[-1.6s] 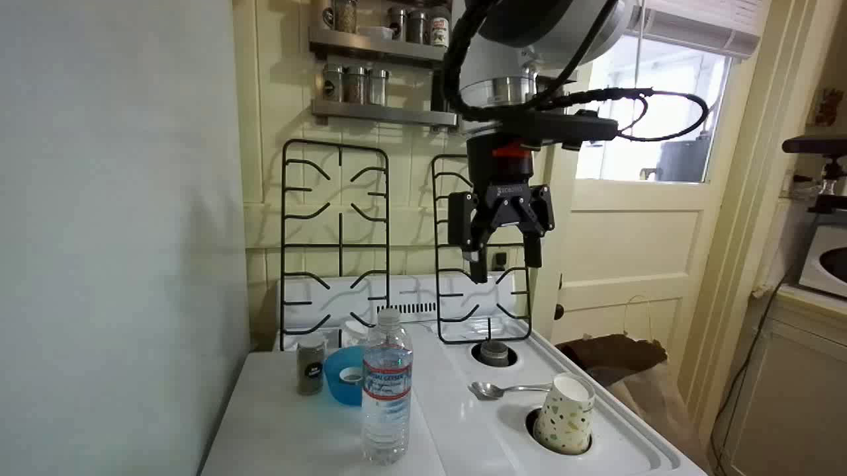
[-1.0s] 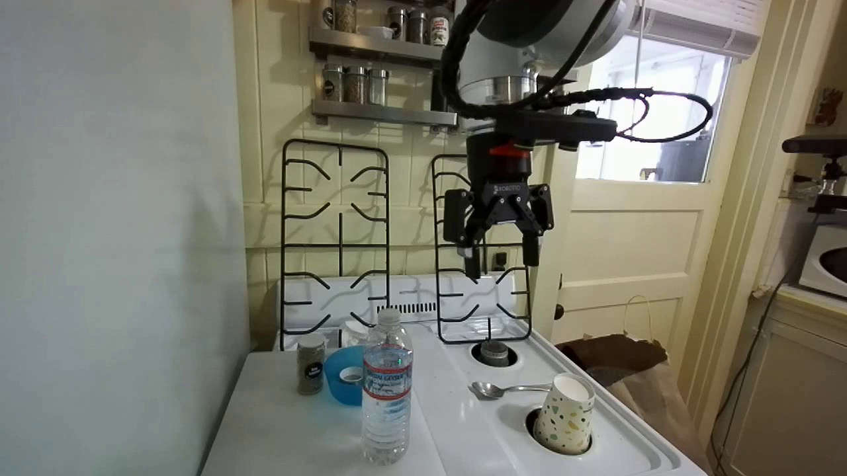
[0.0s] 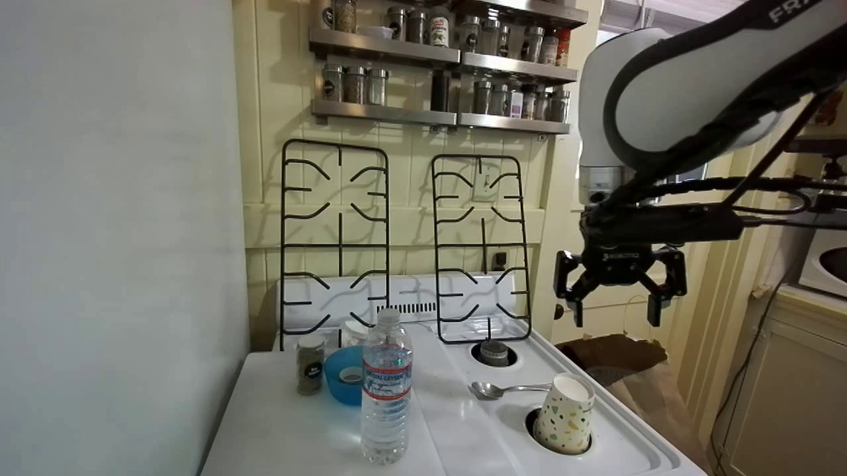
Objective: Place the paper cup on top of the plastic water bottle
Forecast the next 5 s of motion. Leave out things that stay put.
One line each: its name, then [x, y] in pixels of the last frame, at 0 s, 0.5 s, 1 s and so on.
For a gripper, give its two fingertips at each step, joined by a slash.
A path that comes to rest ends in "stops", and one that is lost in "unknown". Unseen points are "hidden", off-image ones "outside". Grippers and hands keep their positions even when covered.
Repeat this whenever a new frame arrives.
gripper: [649, 323]/[581, 325] [646, 323]/[579, 320] [613, 325]/[550, 313] [595, 333]/[534, 322] [599, 329]/[543, 330] [591, 332]/[535, 335] [582, 369]/[533, 374] [596, 376]/[550, 382] [593, 384]/[546, 392] [590, 394]/[548, 403] [588, 393]/[554, 401]

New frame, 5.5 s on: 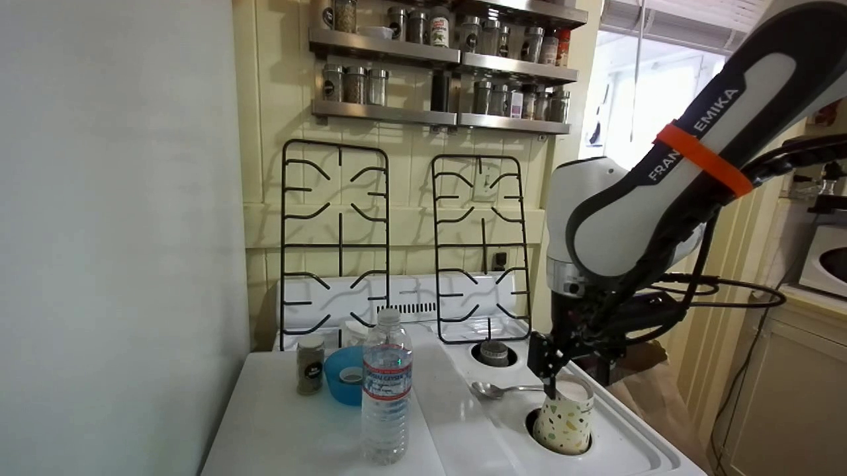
gripper: [599, 382]/[551, 395] [591, 387]/[559, 395] [594, 373]/[561, 381] [635, 308]/[599, 317] [612, 295]/[565, 307] [565, 334]/[531, 348] [569, 342]/[536, 360] [627, 382]/[591, 407] [630, 380]/[595, 405] [602, 382]/[580, 401] [600, 392]/[591, 413]

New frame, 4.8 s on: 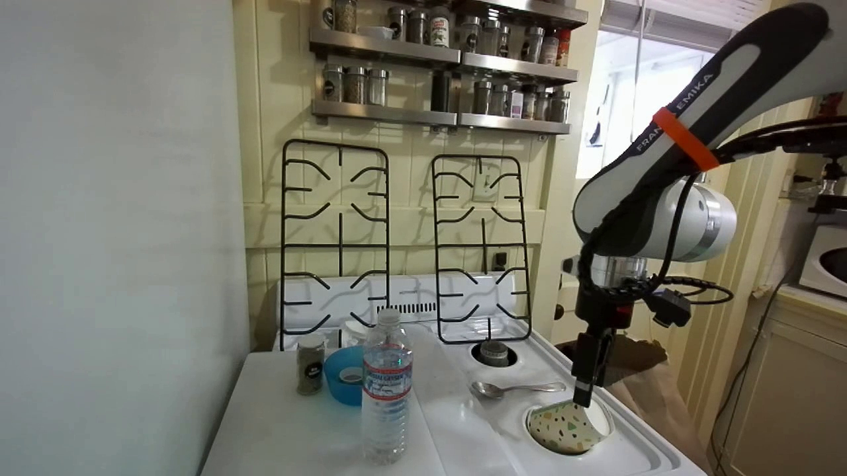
patterned paper cup: [569, 424] [569, 424] [569, 424] [569, 424] [569, 424] [569, 424] [570, 424] [570, 424] [591, 396] [580, 350] [563, 301]
gripper: [594, 385]/[582, 405] [618, 400]/[608, 423] [629, 400]/[607, 424] [629, 414]/[608, 441] [622, 414]/[599, 441] [604, 399]/[581, 424] [604, 406]/[584, 430] [601, 413]/[586, 429] [629, 387]/[613, 397] [626, 328]/[607, 319] [607, 303]/[588, 285]

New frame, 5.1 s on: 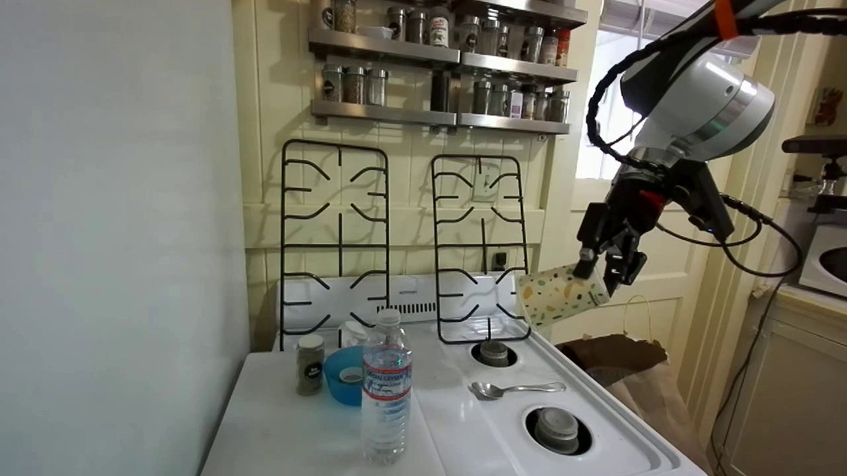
patterned paper cup: [561, 295] [537, 231] [545, 216] [547, 218] [540, 204] [522, 202] [481, 220] [444, 238] [427, 251] [410, 271] [398, 311]
gripper: [600, 301]/[582, 280] [578, 230]/[561, 194] [589, 225]/[564, 194] [600, 225]/[575, 193] [600, 181]/[570, 151] [577, 181]/[545, 167] [538, 198]/[505, 183] [479, 218]/[443, 204] [469, 226]/[431, 218] [447, 240]/[409, 236] [438, 252]/[399, 250]

